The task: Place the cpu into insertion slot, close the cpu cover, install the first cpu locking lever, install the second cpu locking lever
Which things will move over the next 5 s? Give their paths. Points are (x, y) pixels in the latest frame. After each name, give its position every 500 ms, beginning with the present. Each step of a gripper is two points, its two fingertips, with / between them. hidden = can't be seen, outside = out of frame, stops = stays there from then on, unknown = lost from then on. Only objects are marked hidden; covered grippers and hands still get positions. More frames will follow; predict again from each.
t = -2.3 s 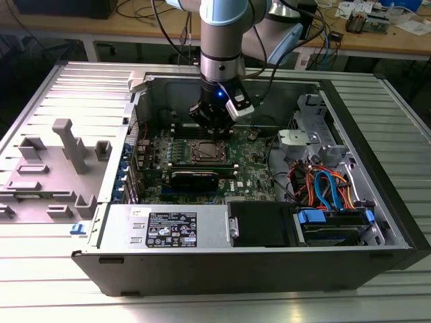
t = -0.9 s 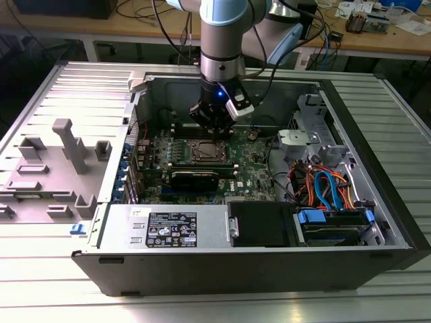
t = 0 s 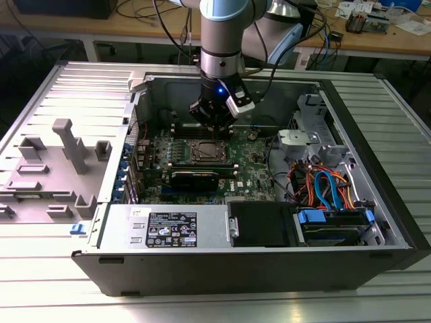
gripper: (216, 137)/(215, 137) (216, 137)/(215, 137) (216, 137)/(215, 137) (216, 137)/(215, 137) (216, 138)/(215, 138) (216, 141)/(216, 141) (216, 143)/(216, 143) (217, 140)/(216, 140) (217, 142)/(217, 142) stops

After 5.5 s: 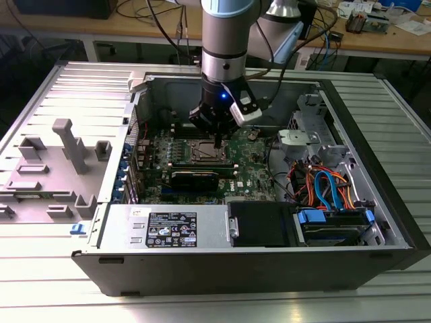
gripper: (218, 145)/(217, 145) (218, 152)/(218, 152) (214, 155)/(213, 155) (212, 155)/(212, 155) (212, 155)/(212, 155) (212, 155)/(212, 155) (211, 155)/(210, 155) (207, 156)/(206, 156) (201, 159)/(201, 159) (199, 160)/(199, 160) (197, 160)/(197, 160)

